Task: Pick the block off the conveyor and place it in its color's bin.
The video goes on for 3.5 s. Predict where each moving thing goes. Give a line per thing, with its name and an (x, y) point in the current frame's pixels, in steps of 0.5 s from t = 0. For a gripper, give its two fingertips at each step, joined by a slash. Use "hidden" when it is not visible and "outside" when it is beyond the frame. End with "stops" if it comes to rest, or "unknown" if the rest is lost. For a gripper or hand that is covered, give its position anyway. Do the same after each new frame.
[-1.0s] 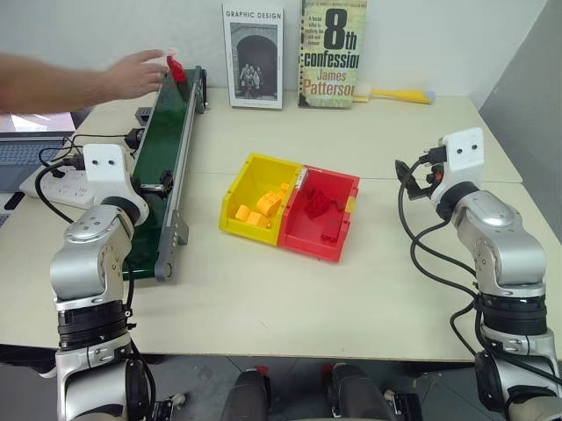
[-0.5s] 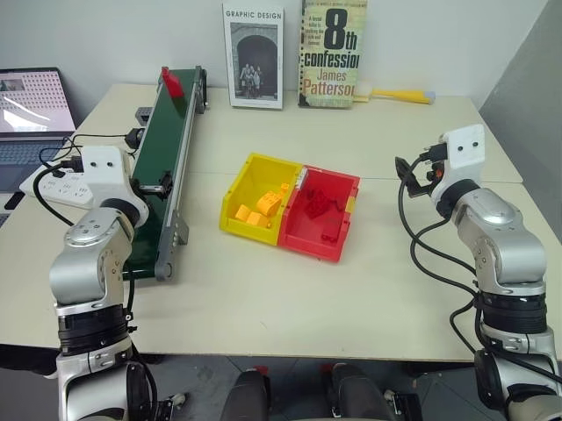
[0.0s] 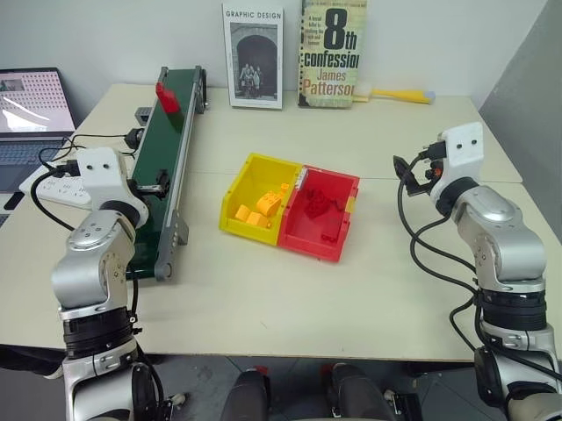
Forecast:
red toy block: (167, 98) (162, 118) (156, 139) (148, 164) (143, 181) (219, 194) (315, 213) (309, 222)
left gripper: (140, 193)/(98, 192) (148, 188)/(108, 191) (146, 187)/(107, 190) (148, 185)/(112, 189) (151, 186)/(131, 189) (236, 194)/(215, 186) (344, 205)/(321, 184) (321, 199)/(306, 167)
right gripper: (394, 156)/(440, 142) (350, 154)/(376, 121) (336, 181)/(352, 142) (336, 182)/(352, 142) (339, 180)/(355, 140) (354, 192)/(375, 153) (372, 209)/(400, 170) (373, 206)/(401, 171)

